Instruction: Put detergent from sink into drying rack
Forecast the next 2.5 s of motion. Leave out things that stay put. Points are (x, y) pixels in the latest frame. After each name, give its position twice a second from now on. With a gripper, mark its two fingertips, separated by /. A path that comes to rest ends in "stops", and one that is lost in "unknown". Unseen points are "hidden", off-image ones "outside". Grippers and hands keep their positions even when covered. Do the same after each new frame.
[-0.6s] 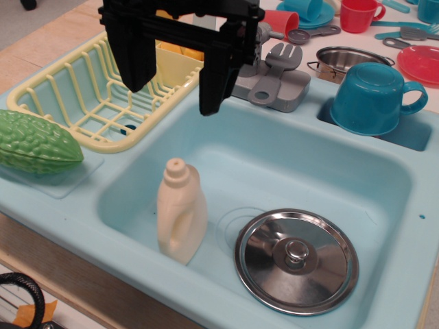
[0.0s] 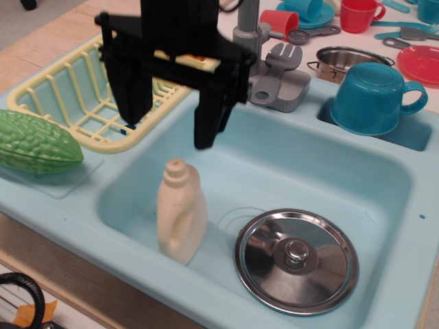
cream detergent bottle: (181, 212) (180, 211) (176, 205) (174, 177) (139, 85) (104, 16)
black robot gripper: (132, 123)/(203, 147) (135, 163)/(199, 187) (142, 172)/(195, 189) (149, 154)/(194, 167) outside outside

